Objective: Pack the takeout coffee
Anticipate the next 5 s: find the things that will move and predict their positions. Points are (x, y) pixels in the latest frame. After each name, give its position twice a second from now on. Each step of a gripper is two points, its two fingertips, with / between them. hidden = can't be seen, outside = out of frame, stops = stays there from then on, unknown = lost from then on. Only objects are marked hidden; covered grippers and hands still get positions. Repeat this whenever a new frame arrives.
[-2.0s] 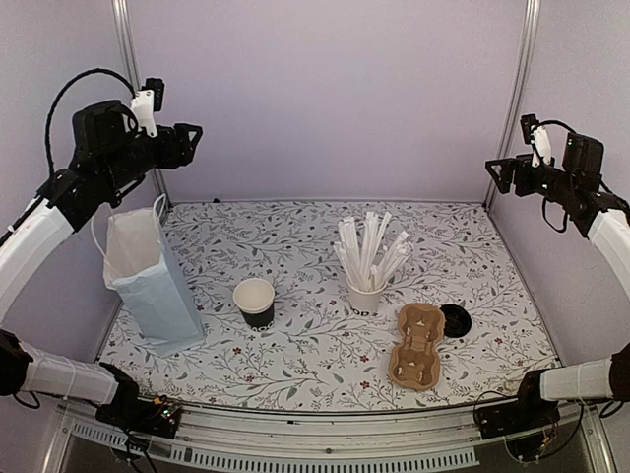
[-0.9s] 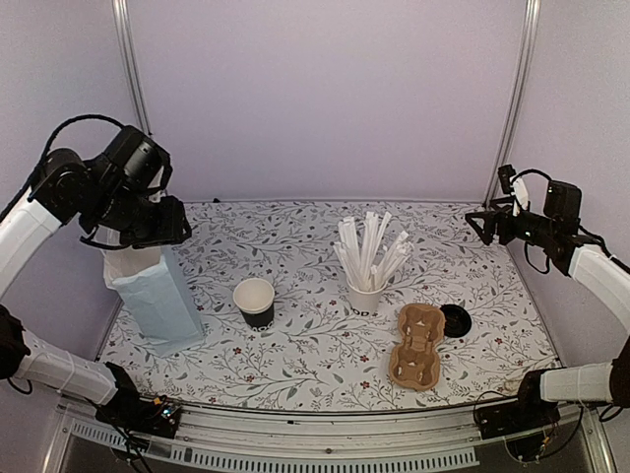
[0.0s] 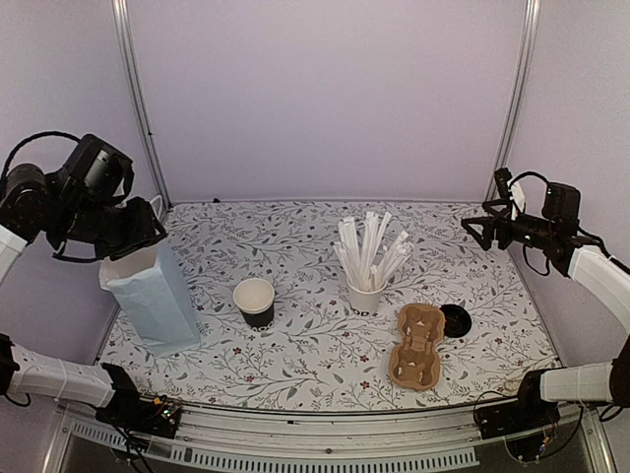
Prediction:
light blue paper bag: (150, 281) (150, 281) (146, 282) (173, 223) (211, 209) stops
black paper coffee cup: (255, 304) (255, 304) (255, 304) (255, 304) (255, 304) (255, 304) (255, 304) (256, 303) (260, 302) (289, 324) (301, 342)
robot's left gripper: (144, 243)/(165, 234) (141, 251)/(161, 244) (153, 242)/(156, 242) (186, 194)/(186, 194) (213, 182)/(218, 185) (197, 142)/(224, 152) (225, 247)/(247, 258) (229, 291)/(245, 297) (243, 290)/(244, 290) (280, 310)/(280, 310) (288, 320)/(299, 329)
robot's right gripper: (463, 222)/(484, 205) (461, 225)/(481, 208) (461, 226)/(480, 209) (460, 229)/(479, 212) (458, 233)/(477, 216) (456, 239)/(474, 222) (454, 245)/(470, 228) (453, 248)/(469, 232) (453, 247)/(469, 231) (462, 285)/(469, 271) (463, 333)/(465, 314)

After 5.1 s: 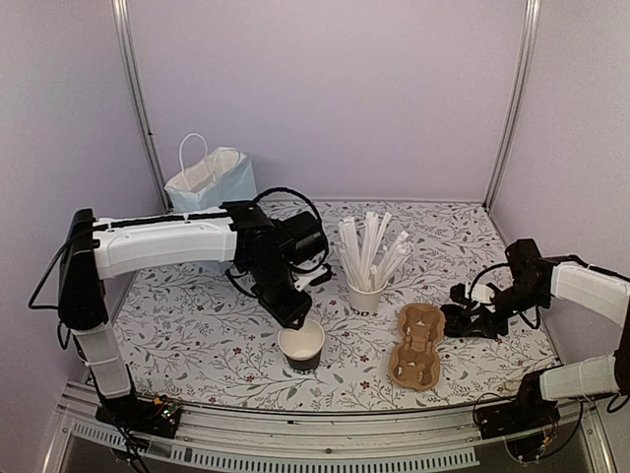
black plastic lid: (455, 320) (455, 320) (455, 320) (456, 320) (460, 259) (441, 216) (428, 209) (428, 208) (426, 211) stops
robot's left gripper: (288, 318)/(299, 328) (265, 244)/(285, 256) (242, 225)/(261, 232) (245, 217)/(263, 225) (272, 213)/(295, 229) (340, 191)/(363, 218) (380, 189)/(407, 226) (406, 197)/(435, 244) (404, 193)/(435, 238) stops
robot's right gripper: (463, 334)/(464, 315) (460, 340)/(460, 326) (458, 340)/(457, 331) (458, 338)/(458, 335) (457, 285)/(457, 282) (450, 237)/(448, 234) (442, 230)/(440, 228) (443, 229)/(441, 226) (441, 231)/(439, 229) stops

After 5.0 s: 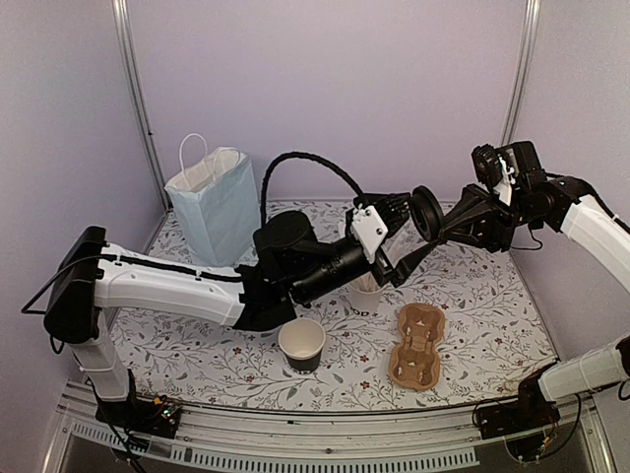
black plastic lid: (426, 214) (425, 214) (425, 213) (426, 223) (381, 231) (330, 298) (302, 335) (304, 335) stops
robot's left gripper: (408, 196)/(437, 240) (404, 194)/(436, 239) (407, 196)/(435, 238) (407, 204)/(433, 243) (365, 204)/(387, 243) (315, 289)/(330, 323) (293, 317)/(305, 348) (296, 320)/(308, 351) (299, 315)/(311, 346) stops
robot's right gripper: (441, 233)/(438, 231) (441, 233)/(437, 230) (441, 233)/(437, 230) (454, 229)/(437, 216) (461, 207)/(461, 189) (469, 236)/(484, 223) (467, 233)/(483, 218) (464, 235)/(479, 220) (460, 240)/(475, 223) stops

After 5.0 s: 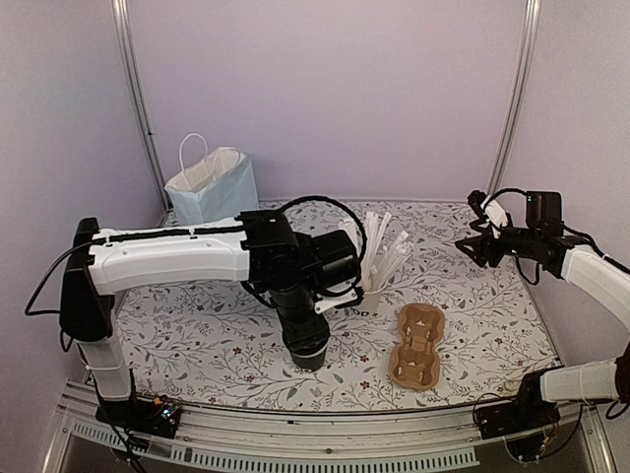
robot's left gripper: (299, 313)/(312, 344) (300, 296)/(319, 340) (260, 252)/(293, 280) (276, 286)/(304, 295) (289, 310)/(311, 317) (299, 314)/(318, 321) (303, 313)/(320, 320) (304, 313)/(321, 320) (301, 312)/(317, 318) (292, 310)/(309, 318) (301, 312)/(315, 322)
robot's right gripper: (457, 243)/(472, 225) (457, 245)/(471, 227) (439, 254)/(446, 237) (394, 366)/(387, 353) (353, 353)/(346, 340) (339, 352)/(332, 339) (332, 350)/(325, 337) (329, 349)/(324, 339) (317, 347)/(315, 342) (320, 355)/(312, 341) (325, 352)/(317, 337)

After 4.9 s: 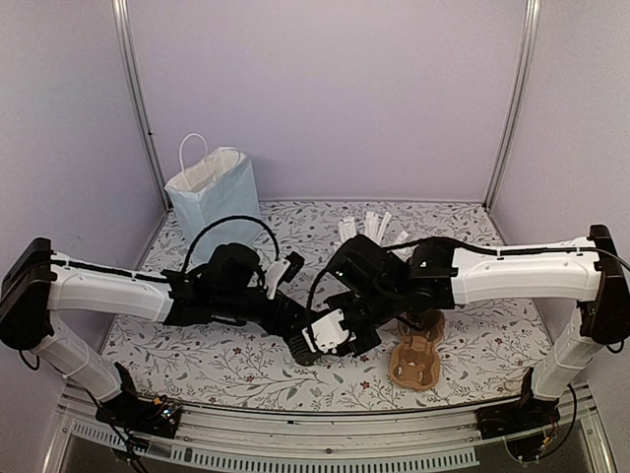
black paper coffee cup: (303, 339) (308, 341) (307, 341) (307, 341) (306, 340) (304, 339) (300, 336) (289, 339) stops
black plastic lid: (302, 327) (307, 329) (306, 329) (306, 329) (305, 328) (303, 328) (299, 324) (288, 328) stops
robot's left gripper: (301, 312)/(315, 322) (307, 314)/(319, 325) (309, 313)/(320, 324) (308, 313)/(318, 325) (306, 312)/(316, 324) (302, 312)/(313, 323) (297, 310)/(309, 321) (285, 311)/(298, 321) (278, 307)/(297, 321) (277, 285)/(298, 298) (273, 284)/(294, 297)
robot's right gripper: (324, 353)/(316, 337) (340, 350)/(333, 338) (339, 345)/(333, 334) (333, 339)/(327, 328) (334, 342)/(329, 333) (328, 338)/(328, 338) (323, 338)/(323, 338) (318, 357)/(313, 349) (324, 346)/(317, 331) (367, 357)/(360, 345) (358, 345)/(356, 341)

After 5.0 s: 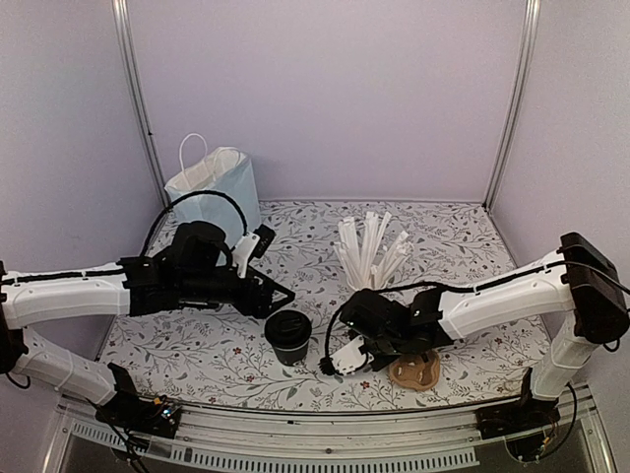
white cup of wrapped straws: (369, 264) (369, 263) (368, 254) (365, 243) stops
robot's left gripper: (273, 284)/(294, 297) (270, 284)/(291, 297) (270, 286)/(291, 300) (270, 289)/(290, 302) (260, 296)/(288, 309) (259, 308)/(285, 316) (271, 317)/(292, 322) (273, 320)/(292, 324) stops
robot's right gripper: (358, 345)/(356, 340) (363, 332)/(362, 329) (366, 310)/(365, 308) (366, 298)/(365, 296) (355, 330)/(352, 320) (317, 319)/(320, 275) (329, 337)/(332, 327) (318, 340)/(322, 338) (313, 338)/(318, 337) (309, 325)/(314, 323) (307, 322)/(313, 321)

